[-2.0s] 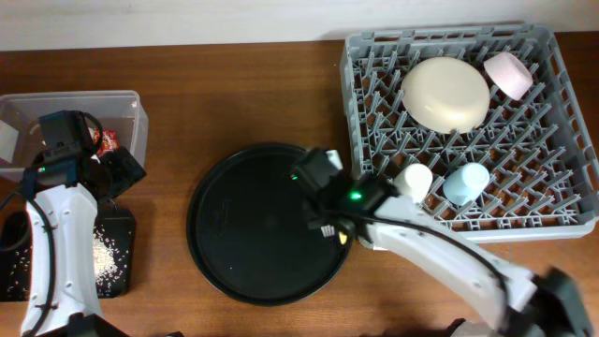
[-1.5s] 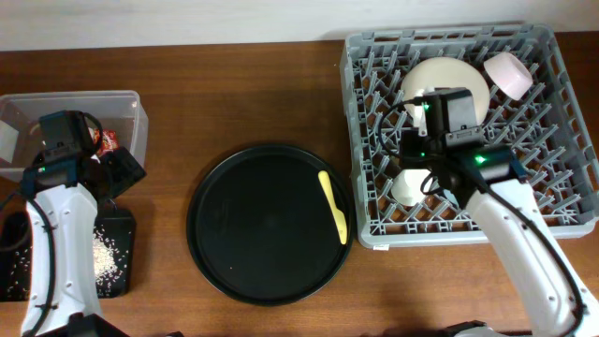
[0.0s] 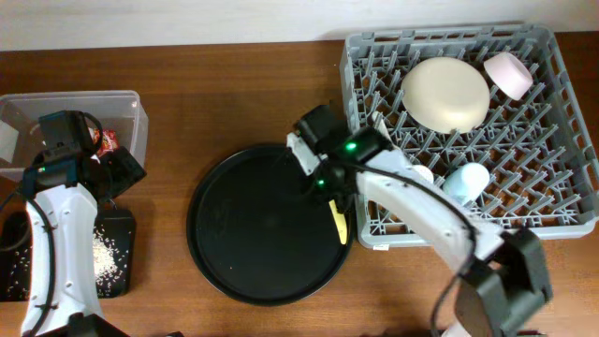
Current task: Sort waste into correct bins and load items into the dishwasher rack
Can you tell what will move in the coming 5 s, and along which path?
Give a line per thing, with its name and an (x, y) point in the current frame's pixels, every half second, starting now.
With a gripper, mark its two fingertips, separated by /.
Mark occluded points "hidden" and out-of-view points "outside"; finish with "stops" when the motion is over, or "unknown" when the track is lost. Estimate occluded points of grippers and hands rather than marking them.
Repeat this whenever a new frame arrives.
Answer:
robot's right gripper: (301, 199)/(317, 188) (321, 214)/(333, 208) (327, 215)/(337, 210) (325, 213)/(335, 208) (328, 211)/(331, 209) (321, 218)/(342, 208) (329, 218)/(341, 212) (327, 219)/(336, 215) (328, 222)/(340, 217) (333, 226)/(342, 223) (336, 237)/(351, 229)

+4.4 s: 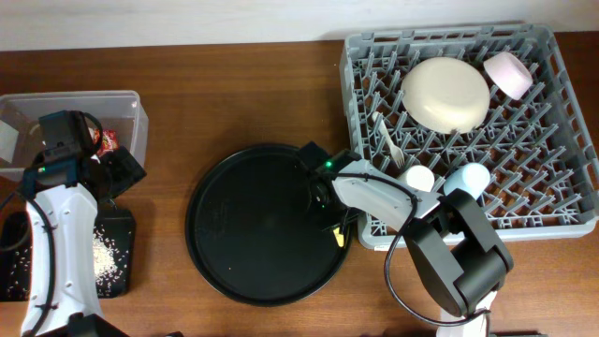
yellow plastic knife: (331, 211) (333, 211) (334, 212) (334, 212) (331, 212) (326, 214) (330, 181) (334, 204) (335, 213) stops
robot's right gripper: (331, 225)/(341, 221) (336, 236)/(351, 228) (340, 238)/(348, 235) (339, 238)/(345, 235) (334, 236)/(344, 232) (334, 238)/(342, 234) (325, 210)/(334, 206) (379, 156)/(388, 155) (326, 198)/(338, 194) (324, 211)/(339, 207) (330, 213)/(334, 212)

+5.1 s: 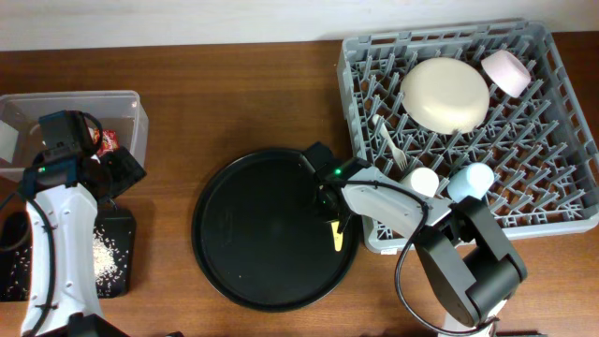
yellow plastic knife: (334, 213) (328, 213) (327, 212) (327, 212) (324, 212) (313, 213) (315, 213) (316, 212) (314, 211) stops
robot's right gripper: (330, 213)/(334, 212) (325, 209)/(330, 208) (320, 210)/(323, 209) (321, 213)/(328, 212) (316, 238)/(333, 238) (319, 242)/(325, 242) (298, 239)/(338, 235) (304, 238)/(328, 230) (307, 231)/(323, 226) (318, 231)/(318, 231) (285, 182)/(302, 175)

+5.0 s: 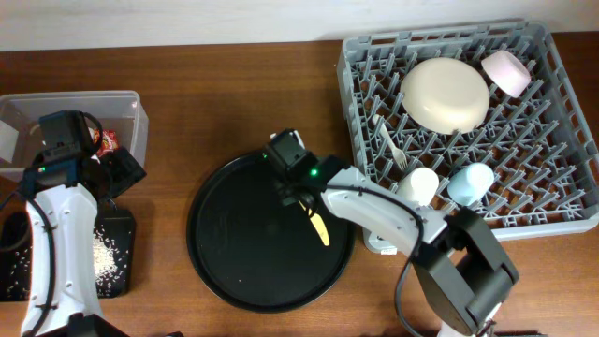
yellow plastic knife: (311, 213) (311, 211) (310, 208) (342, 198) (349, 196) stops
robot's right gripper: (285, 182)/(302, 175) (288, 188)/(302, 182) (289, 179)/(295, 176) (348, 125)/(356, 123) (323, 152)/(329, 150) (342, 160)/(347, 159) (331, 175)/(335, 173) (338, 169)/(338, 169) (341, 179)/(341, 179) (330, 173)/(331, 173) (353, 165)/(355, 164)

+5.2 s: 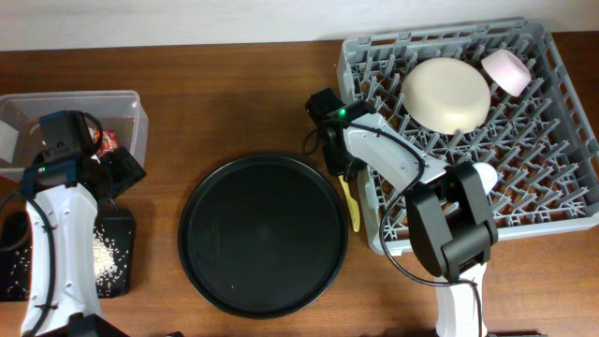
yellow plastic knife: (349, 196) (349, 197) (349, 196) (350, 196) (350, 197) (352, 181) (385, 146) (418, 139) (406, 150) stops
robot's right gripper: (355, 164)/(356, 164) (344, 167)/(354, 165) (338, 170)/(345, 169) (341, 167)/(346, 166) (338, 176)/(350, 174) (338, 162)/(344, 161) (397, 106)/(404, 105) (406, 111)/(413, 109) (397, 130)/(412, 127) (366, 162)/(382, 159) (375, 165)/(377, 164)

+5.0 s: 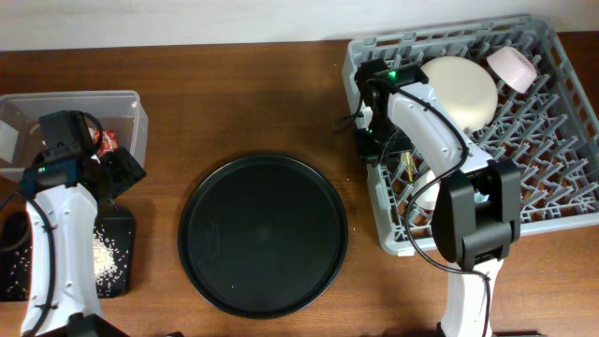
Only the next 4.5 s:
robot's right gripper: (375, 165)/(377, 164) (357, 136)/(390, 135) (456, 155)/(525, 143) (497, 201)/(569, 181) outside (482, 214)/(543, 209) (434, 195)/(483, 191) (423, 200)/(468, 201) (410, 209)/(458, 201) (410, 209)/(458, 201)

